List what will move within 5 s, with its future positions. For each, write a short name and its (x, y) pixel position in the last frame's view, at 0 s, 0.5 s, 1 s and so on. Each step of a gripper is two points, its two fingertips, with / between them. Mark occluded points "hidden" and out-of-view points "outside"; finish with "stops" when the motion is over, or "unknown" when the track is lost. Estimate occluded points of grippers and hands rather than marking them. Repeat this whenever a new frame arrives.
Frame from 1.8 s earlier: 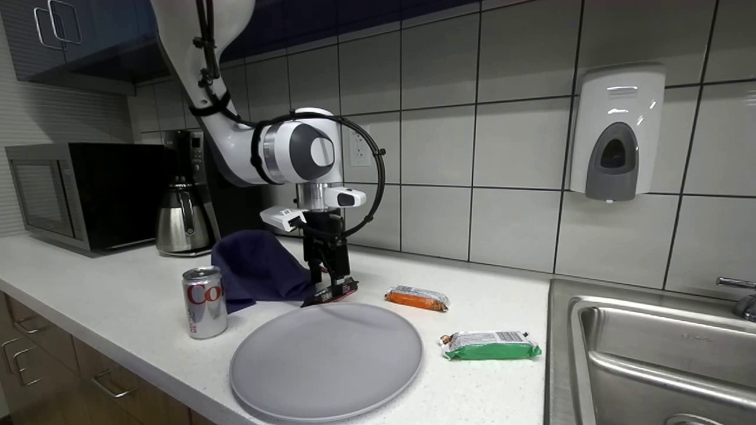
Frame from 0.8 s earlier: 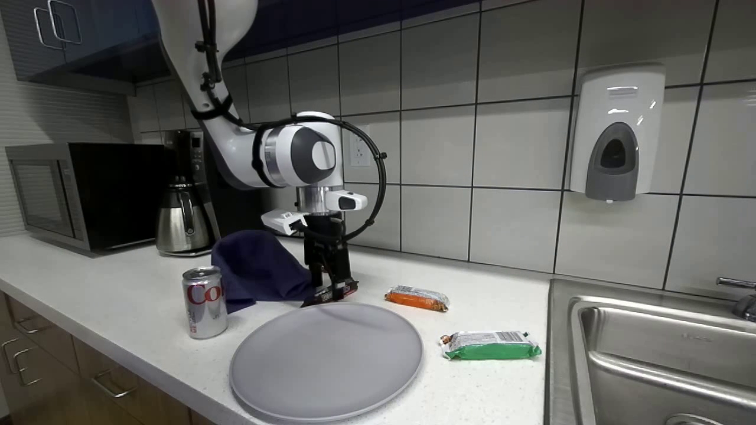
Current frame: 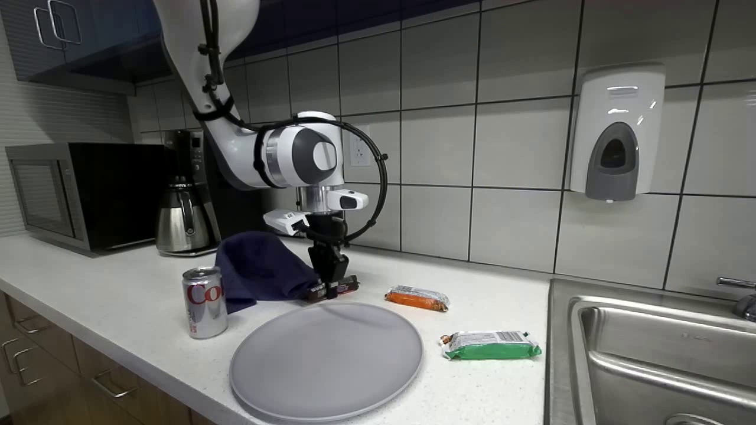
brown candy bar: (332, 288) (335, 281) (335, 261) (332, 266) (328, 275) (324, 287) (319, 304) (315, 320) stops
gripper: (332, 297)/(328, 295) (337, 290)/(333, 288) (339, 269)/(336, 267) (332, 263)/(329, 261) (330, 276)/(327, 274) (326, 295)/(322, 293) (323, 311)/(320, 309) (321, 329)/(313, 323) (326, 313)/(308, 300) (342, 286)/(322, 273) (351, 282)/(332, 269)

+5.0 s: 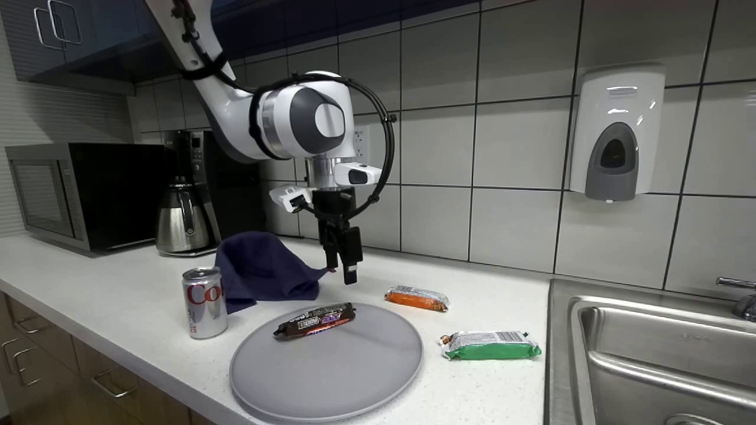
orange snack bar: (417, 299) (417, 299) (417, 299) (417, 299) (417, 299) (417, 298) (417, 296) (420, 290) (414, 279) (407, 267) (399, 261)
gripper: (351, 282)/(332, 269) (355, 285)/(338, 270) (383, 278)/(374, 263) (393, 281)/(392, 266) (411, 294)/(414, 278) (418, 307)/(421, 290) (421, 306)/(423, 290) (425, 299)/(426, 291) (424, 292)/(425, 285) (421, 269)/(420, 262) (405, 267)/(404, 261)

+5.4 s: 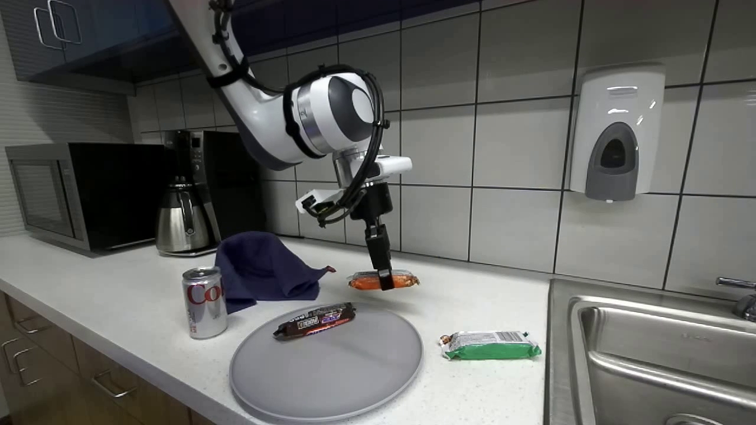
orange snack bar: (383, 280) (372, 302) (372, 321) stops
gripper: (389, 288)/(388, 282) (378, 310)/(377, 304) (376, 319)/(374, 309) (373, 318)/(370, 305) (373, 318)/(370, 305) (372, 318)/(370, 305) (372, 309)/(373, 293) (392, 307)/(392, 290) (417, 314)/(415, 293) (446, 323)/(441, 299) (474, 343)/(466, 316)

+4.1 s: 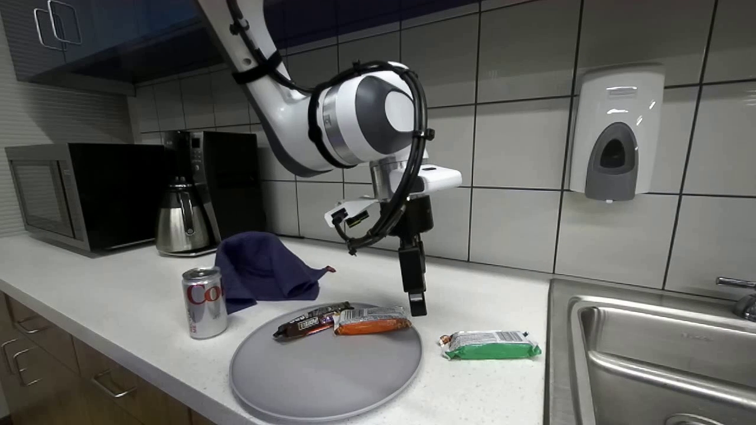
green snack bar: (490, 346) (490, 346) (490, 346) (490, 346) (490, 343) (491, 335) (480, 313) (455, 305) (421, 309) (387, 325) (364, 341)
gripper: (420, 315)/(418, 293) (450, 325)/(445, 301) (477, 346)/(469, 319) (488, 359)/(479, 331) (492, 356)/(487, 341) (493, 349)/(489, 337) (486, 321)/(481, 311) (460, 315)/(456, 305) (420, 317)/(416, 307) (381, 330)/(377, 319) (362, 350)/(359, 338)

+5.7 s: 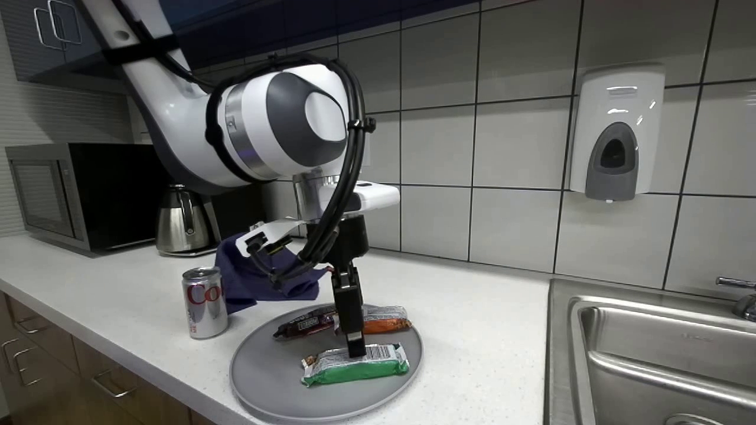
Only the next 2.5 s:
gripper: (358, 354)/(353, 336) (358, 351)/(349, 324) (354, 314)/(334, 290) (351, 272)/(323, 253) (348, 246)/(316, 230) (343, 244)/(311, 229)

